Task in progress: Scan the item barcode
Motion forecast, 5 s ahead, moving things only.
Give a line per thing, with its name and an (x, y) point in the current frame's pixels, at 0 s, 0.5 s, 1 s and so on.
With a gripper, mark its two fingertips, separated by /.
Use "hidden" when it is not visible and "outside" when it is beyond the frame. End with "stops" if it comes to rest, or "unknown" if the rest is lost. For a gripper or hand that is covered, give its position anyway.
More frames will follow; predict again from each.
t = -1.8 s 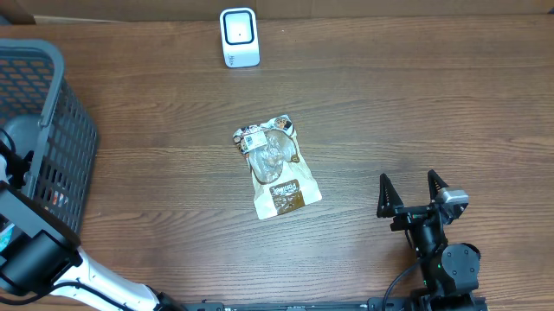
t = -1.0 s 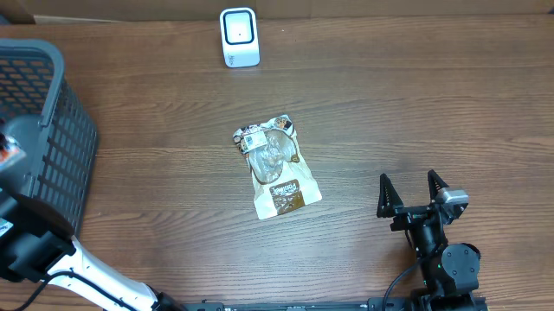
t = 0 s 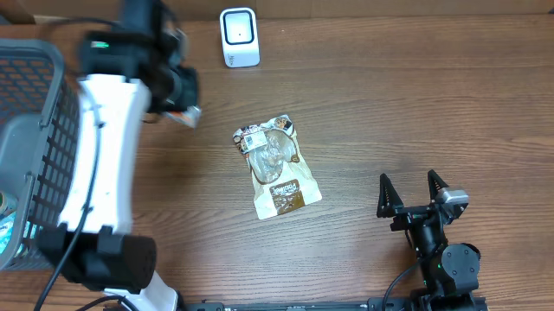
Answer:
small orange packet: (183, 114) (213, 148) (225, 162) stops
small teal tissue pack: (29, 232) (29, 232) (29, 232) hidden (29, 232) (29, 232) (29, 232) (27, 225) (11, 168) (53, 98) (182, 129)
robot's left gripper: (189, 103)/(190, 103) (220, 144)/(229, 145) (191, 106)/(216, 105) (15, 111)/(47, 86) (5, 194)/(22, 165) (1, 223)/(24, 200) outside/(9, 226) (5, 236)/(6, 236) outside (61, 77)/(62, 77) (182, 119)/(183, 119)

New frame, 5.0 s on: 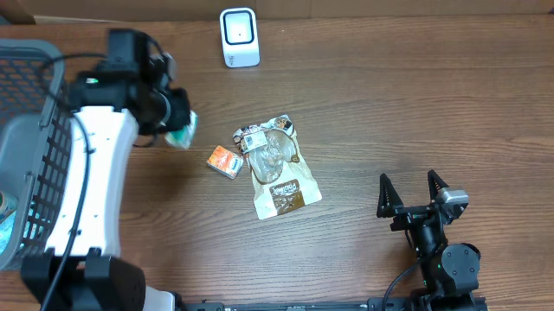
small teal tissue pack: (182, 129) (197, 160) stops
teal wipes packet: (3, 233) (3, 233) (3, 233) (3, 233) (3, 233) hidden hidden hidden hidden hidden (81, 77)
robot's left gripper: (182, 119)/(183, 119) (198, 148)/(199, 148) (189, 151)/(207, 147) (128, 82)/(171, 74) outside/(8, 101) (3, 193)/(30, 160) (22, 218)/(47, 194) (33, 217)/(33, 217) (23, 175)/(23, 175) outside (86, 78)/(86, 78)

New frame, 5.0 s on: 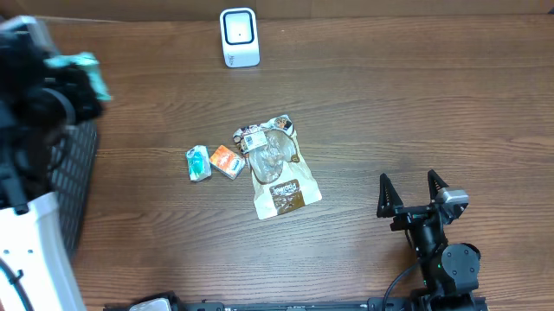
teal wipes packet: (81, 77) (179, 121) (256, 155) stops
green-lidded jar: hidden hidden (7, 181) hidden (7, 181) (7, 181) (7, 181) (7, 181) (10, 175) (8, 124) (60, 68)
robot's left gripper: (86, 78)/(86, 78) (232, 127)/(232, 127) (240, 135)/(272, 141) (101, 88)/(148, 72) outside/(8, 106) outside/(4, 139) outside outside outside/(3, 169) outside (37, 60)/(70, 46)

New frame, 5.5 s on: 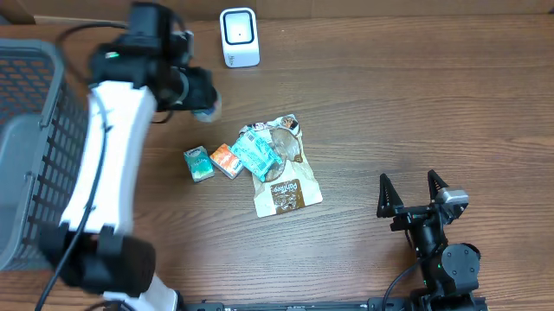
green-lidded jar: (205, 104) (212, 111) stops
robot's left gripper: (185, 99)/(211, 96) (199, 112)/(223, 109) (190, 124)/(228, 119) (114, 66)/(169, 56) (25, 111)/(77, 83) (28, 110)/(79, 82) (28, 104)/(80, 78) outside/(48, 78) outside/(34, 83) stops

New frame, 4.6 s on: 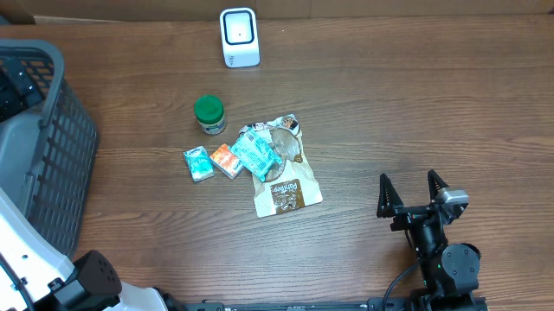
robot's right gripper: (385, 176)/(428, 172) (389, 173)/(432, 170) (373, 180)/(413, 170) (363, 141)/(404, 139) (342, 114)/(376, 116) (308, 131)/(338, 129) (301, 139)/(331, 136) stops

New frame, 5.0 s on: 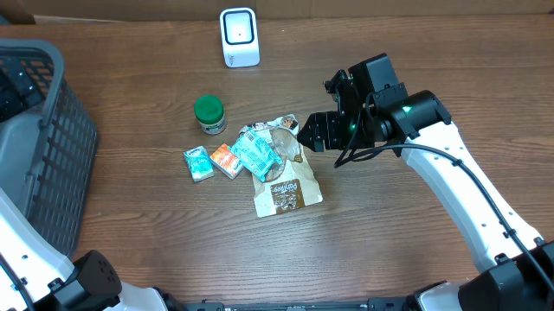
teal wipes packet: (255, 154) (255, 154) (255, 154) (255, 154) (252, 154) (257, 155) (292, 160) (327, 164) (343, 166) (346, 165) (345, 162)
robot's right gripper: (302, 140)/(331, 137) (305, 140)/(334, 137) (306, 144)/(335, 142) (274, 142)/(298, 139) (262, 152)/(281, 149) (266, 162)/(267, 162) (289, 144)/(290, 144) (347, 156)/(348, 156) (353, 150)/(387, 147) (354, 170)/(370, 179) (356, 167)/(356, 168)

